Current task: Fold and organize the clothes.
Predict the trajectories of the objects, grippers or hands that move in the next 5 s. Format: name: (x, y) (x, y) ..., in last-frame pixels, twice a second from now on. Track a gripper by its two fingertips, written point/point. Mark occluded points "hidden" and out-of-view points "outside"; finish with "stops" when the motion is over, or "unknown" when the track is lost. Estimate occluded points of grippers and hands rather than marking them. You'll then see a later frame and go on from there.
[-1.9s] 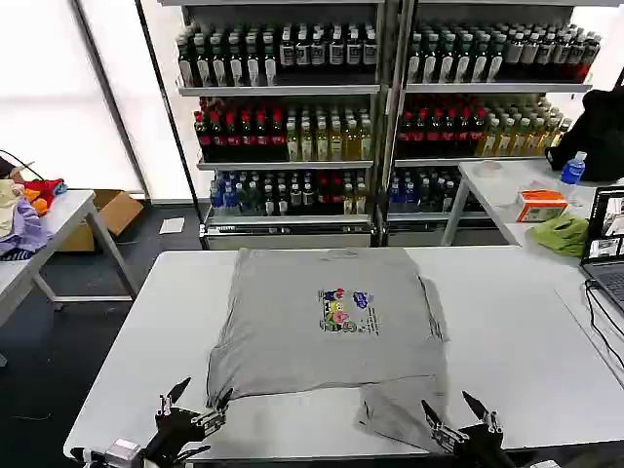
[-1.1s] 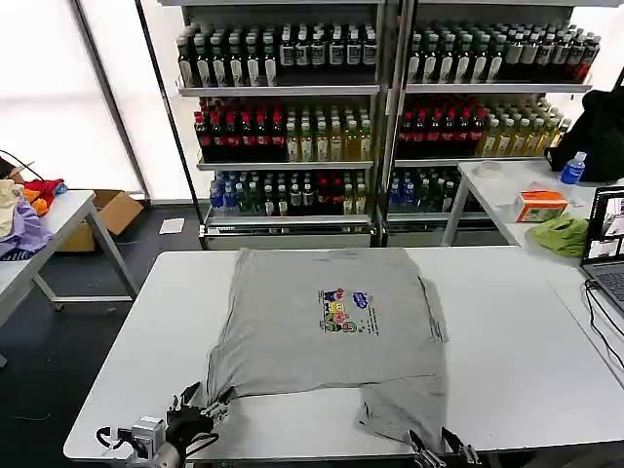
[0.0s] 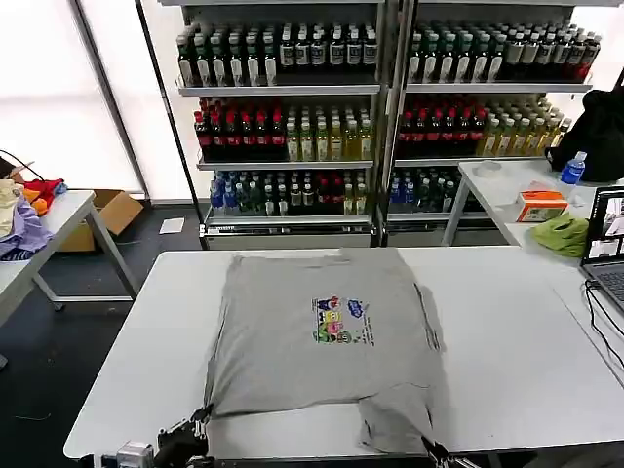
gray printed shirt: (326, 339) (318, 347) (319, 326) (318, 312) (318, 313) (318, 314) (314, 331) (309, 349) (306, 363) stops
robot's left gripper: (212, 409)/(212, 409) (199, 403)/(200, 403) (209, 352)/(210, 352) (191, 319)/(222, 323) (187, 337)/(219, 341) (213, 361)/(213, 361) (217, 366)/(218, 366) (209, 385)/(209, 385) (160, 422)/(198, 426) (153, 376)/(189, 386) (183, 329)/(210, 340)
robot's right gripper: (419, 442)/(419, 442) (412, 390)/(412, 390) (415, 318)/(415, 318) (382, 291)/(412, 287) (391, 328)/(424, 323) (418, 347)/(418, 347) (417, 353)/(417, 353) (417, 377)/(417, 377) (403, 400)/(439, 391) (403, 310)/(432, 300) (377, 271)/(400, 262)

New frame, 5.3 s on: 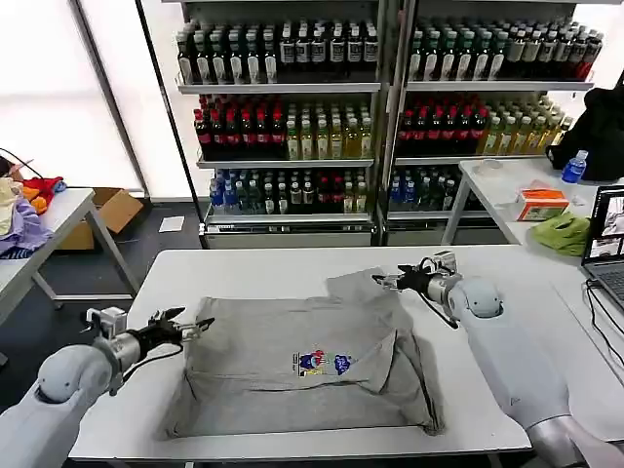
gray printed shirt: (306, 363) (306, 363) (306, 363) (304, 358) (301, 355) (302, 366) (304, 377) (304, 381) (305, 381) (306, 381) (283, 382)
robot's left gripper: (191, 307)/(216, 315) (208, 297)/(217, 300) (214, 307)/(215, 308) (213, 293)/(213, 293) (200, 288)/(200, 289) (189, 346)/(189, 346) (161, 369)/(194, 378) (153, 368)/(189, 369) (187, 384)/(195, 383) (205, 389)/(206, 389) (186, 376)/(186, 376)
robot's right gripper: (369, 274)/(391, 266) (366, 275)/(366, 275) (361, 277)/(361, 277) (358, 258)/(358, 258) (370, 264)/(370, 264) (392, 324)/(392, 324) (389, 345)/(418, 337) (422, 325)/(454, 318) (428, 335)/(460, 327) (423, 336)/(456, 328) (422, 335)/(454, 327)

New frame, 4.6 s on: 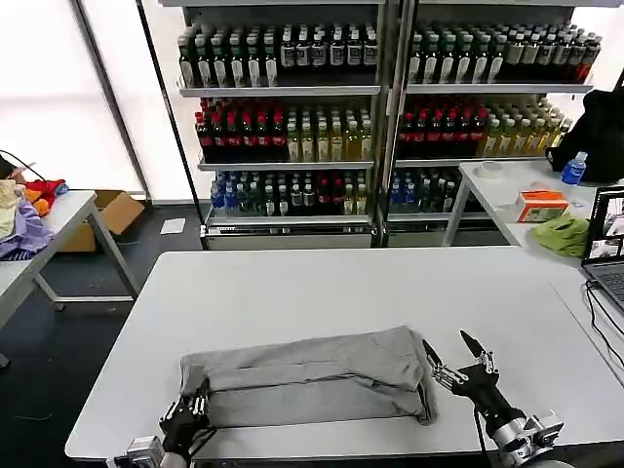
gray printed shirt: (306, 381) (280, 382) (262, 381) (244, 379) (246, 379) (254, 379) (259, 379) (259, 379) (260, 379) (257, 379) (214, 370)
robot's left gripper: (206, 388)/(206, 388) (175, 372)/(176, 372) (86, 343)/(86, 343) (188, 332)/(189, 333) (271, 360)/(272, 360) (280, 356)/(311, 363) (250, 342)/(284, 348) (192, 351)/(227, 352) (209, 371)/(211, 370) (222, 373)/(223, 373) (180, 351)/(181, 350)
robot's right gripper: (423, 336)/(455, 327) (421, 336)/(453, 327) (415, 339)/(448, 330) (414, 343)/(447, 334) (416, 352)/(449, 343) (411, 356)/(444, 347) (400, 358)/(432, 348) (397, 360)/(429, 349) (396, 357)/(428, 346) stops

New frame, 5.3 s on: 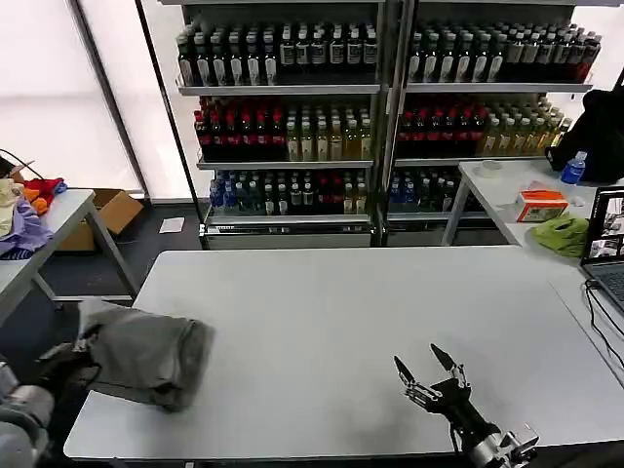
gray printed shirt: (140, 355) (188, 357) (236, 358) (267, 360) (288, 362) (292, 363) (299, 363) (343, 360) (357, 359) stops
robot's left gripper: (102, 328)/(103, 327) (118, 301)/(118, 301) (253, 332)/(254, 332) (308, 322)/(338, 323) (282, 299)/(312, 300) (239, 293)/(269, 292) (223, 290)/(253, 288) (215, 291)/(245, 288) (217, 291)/(248, 289) (220, 296)/(250, 294) (221, 295)/(251, 294)
robot's right gripper: (394, 353)/(426, 342) (396, 353)/(428, 343) (394, 357)/(427, 348) (373, 355)/(404, 348) (351, 354)/(381, 352) (342, 356)/(342, 356) (348, 359)/(348, 359) (377, 352)/(406, 349) (405, 329)/(436, 324) (376, 342)/(406, 337) (397, 295)/(431, 290)

